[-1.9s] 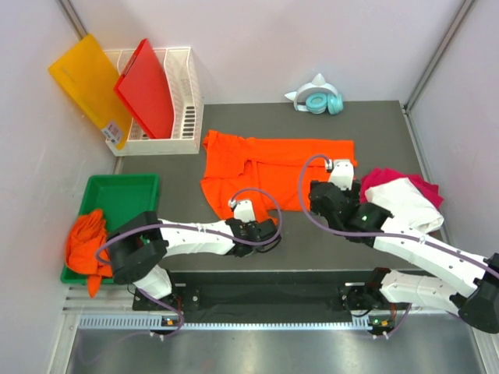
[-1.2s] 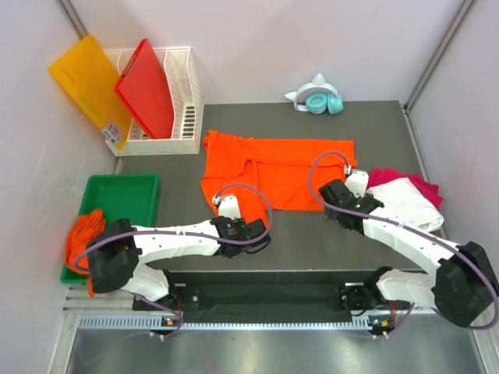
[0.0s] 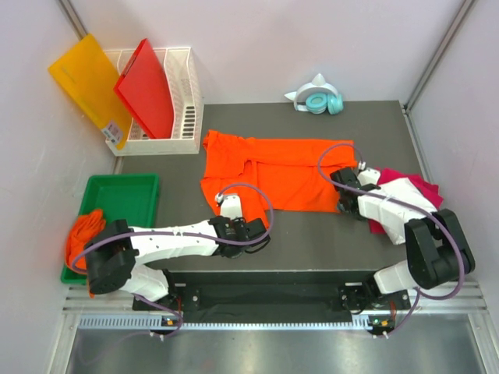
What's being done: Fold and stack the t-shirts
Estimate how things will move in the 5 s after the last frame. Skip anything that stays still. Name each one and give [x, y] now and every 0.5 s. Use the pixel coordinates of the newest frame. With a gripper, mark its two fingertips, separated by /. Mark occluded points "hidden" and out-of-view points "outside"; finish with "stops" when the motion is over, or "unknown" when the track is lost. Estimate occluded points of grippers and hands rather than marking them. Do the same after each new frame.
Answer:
orange t-shirt: [274, 175] [274, 175] [274, 175] [273, 176] [272, 178] [273, 177] [272, 174] [271, 170] [271, 167] [270, 165] [272, 163]
robot's left gripper: [233, 238]/[233, 238] [233, 237]/[233, 237] [233, 237]/[233, 237] [228, 232]/[228, 232] [229, 233]/[229, 233] [215, 216]/[215, 216] [198, 198]/[198, 198] [193, 181]/[193, 181] [193, 167]/[193, 167] [198, 148]/[198, 148] [202, 141]/[202, 141]
robot's right gripper: [349, 209]/[362, 215] [353, 209]/[359, 211] [356, 210]/[356, 210] [341, 211]/[341, 211] [341, 211]/[341, 211] [358, 203]/[358, 203] [362, 200]/[362, 200] [361, 195]/[361, 195] [359, 186]/[359, 186] [354, 166]/[354, 166] [350, 155]/[350, 155]

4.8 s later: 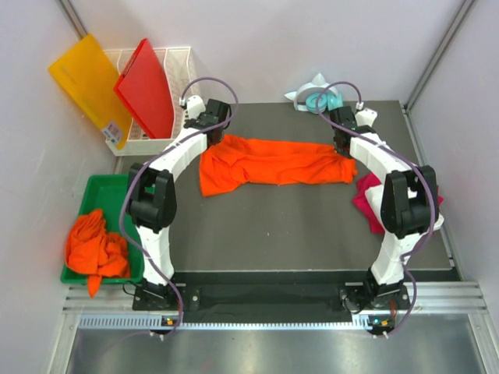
orange t-shirt: [271, 164] [272, 163] [273, 163] [273, 163] [273, 163] [273, 162] [275, 160] [274, 165] [269, 170] [268, 175] [266, 181]
robot's left gripper: [201, 140]/[201, 140] [205, 138]/[205, 138] [210, 141]/[210, 141] [201, 143]/[221, 134] [213, 166]/[223, 162] [218, 179]/[227, 175] [221, 171]/[230, 168] [223, 159]/[233, 157] [226, 154]/[237, 153] [235, 150]/[246, 149] [243, 149]/[255, 149]
robot's right gripper: [351, 153]/[351, 153] [351, 155]/[351, 155] [349, 155]/[349, 155] [341, 140]/[357, 148] [322, 166]/[334, 170] [318, 160]/[330, 164] [316, 169]/[328, 173] [303, 186]/[315, 188] [273, 209]/[285, 208] [254, 224]/[266, 221] [237, 230]/[248, 226]

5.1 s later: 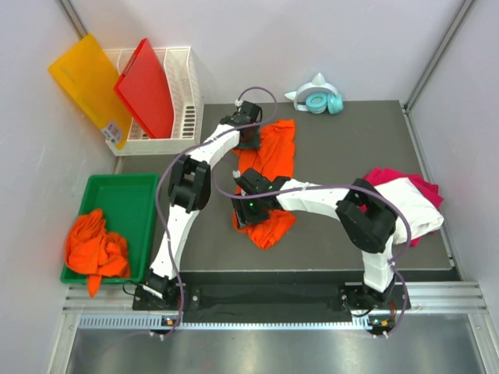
robot's left gripper: [242, 150]/[254, 149] [224, 146]/[239, 142] [231, 189]/[244, 186] [230, 186]/[243, 183] [241, 171]/[252, 169] [235, 173]/[249, 171] [225, 180]/[238, 177] [228, 210]/[239, 209] [237, 224]/[248, 224] [248, 229]/[259, 230] [260, 236]/[274, 240]
robot's right gripper: [239, 228]/[251, 224] [278, 180]/[293, 179] [294, 209]/[307, 209] [287, 211]/[299, 211] [263, 230]/[273, 227] [272, 227]/[286, 224] [286, 147]/[297, 148] [277, 146]/[285, 146] [280, 155]/[287, 156] [285, 147]/[291, 149] [283, 144]/[291, 147]

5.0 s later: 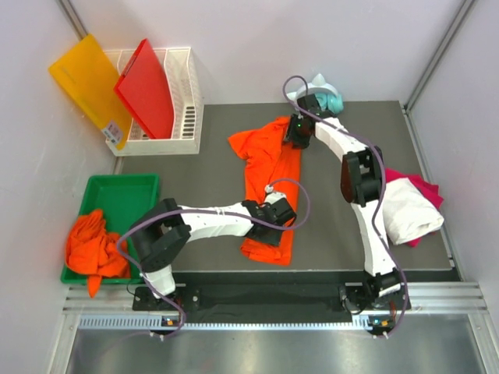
orange t-shirt: [271, 189] [271, 189] [271, 189] [271, 189] [271, 189] [270, 200] [270, 203] [270, 203] [270, 203] [271, 197] [270, 184]
robot's left gripper: [259, 237]/[274, 241] [246, 220]/[261, 222] [229, 236]/[242, 237] [231, 242]/[243, 243] [252, 252]/[252, 252] [252, 275]/[252, 275] [247, 229]/[252, 229] [242, 197]/[243, 197] [253, 179]/[254, 178] [260, 166]/[261, 166] [262, 149]/[262, 149]
robot's right gripper: [284, 144]/[292, 147] [291, 137]/[301, 140] [281, 210]/[292, 208] [287, 219]/[298, 218] [291, 221]/[302, 221] [293, 215]/[304, 214] [291, 185]/[302, 184] [293, 183]/[293, 183] [290, 174]/[290, 174] [287, 165]/[287, 165] [282, 150]/[282, 150]

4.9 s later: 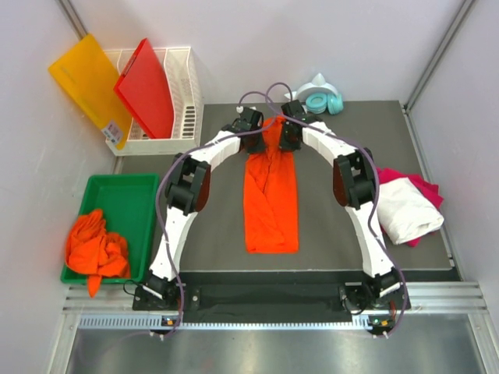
robot's left gripper: [261, 152]/[262, 152] [256, 150]/[258, 149] [251, 181]/[252, 181] [252, 221]/[252, 221] [253, 238]/[253, 238] [250, 244]/[250, 244] [239, 222]/[239, 222] [237, 225]/[239, 225] [234, 222]/[237, 222] [233, 224]/[236, 224] [231, 227]/[234, 226]
robot's right gripper: [282, 152]/[282, 152] [285, 149]/[288, 150] [286, 177]/[290, 177] [291, 213]/[294, 213] [289, 217]/[292, 217] [289, 221]/[292, 221] [272, 181]/[277, 180] [268, 183]/[274, 182] [278, 215]/[293, 211] [269, 231]/[284, 226] [276, 238]/[284, 236]

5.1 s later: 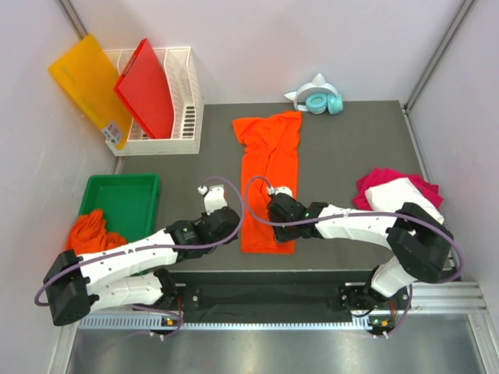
robot's left gripper: [231, 227]/[233, 227] [230, 229]/[233, 229] [231, 232]/[233, 231] [232, 232]/[234, 232] [235, 230]/[237, 230] [253, 236]/[254, 236] [256, 224]/[258, 225] [244, 220]/[246, 220] [238, 224]/[240, 224] stops
robot's right gripper: [275, 238]/[282, 235] [279, 239]/[279, 239] [279, 244]/[279, 244] [278, 246]/[278, 246] [271, 171]/[279, 170] [262, 145]/[268, 144] [264, 133]/[271, 132] [267, 137]/[277, 136] [263, 139]/[274, 138] [269, 143]/[269, 143] [277, 146]/[277, 146]

